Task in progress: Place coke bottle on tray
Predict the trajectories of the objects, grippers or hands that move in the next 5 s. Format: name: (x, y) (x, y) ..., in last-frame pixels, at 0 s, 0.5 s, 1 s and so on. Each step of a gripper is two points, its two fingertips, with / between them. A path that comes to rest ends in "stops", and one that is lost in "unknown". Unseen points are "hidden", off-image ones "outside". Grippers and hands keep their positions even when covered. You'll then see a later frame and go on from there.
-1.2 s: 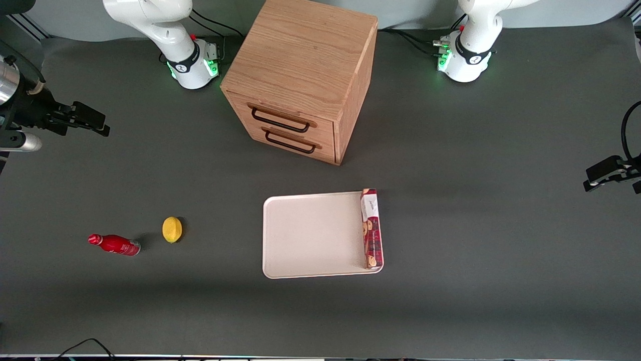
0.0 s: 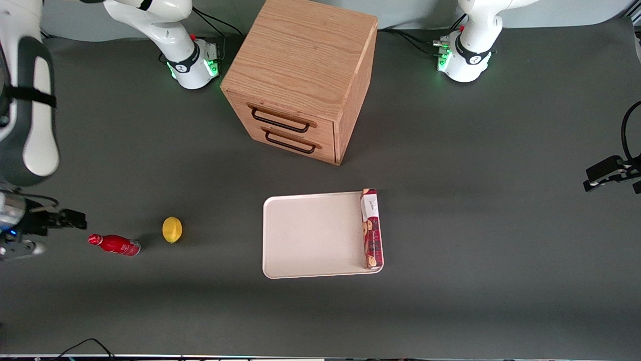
red coke bottle: (116, 245) (113, 245) (110, 245) (107, 246) (120, 216) (203, 208) (261, 216) (276, 219) stops
left gripper: (86, 226)/(84, 217) (88, 231)/(87, 222) (90, 237)/(90, 227) (92, 243)/(93, 233) (101, 210)/(103, 199) (192, 203)/(198, 194) (257, 215)/(267, 209) (269, 218)/(278, 212) (261, 211)/(266, 201) (163, 176)/(163, 165) (106, 156)/(104, 145)

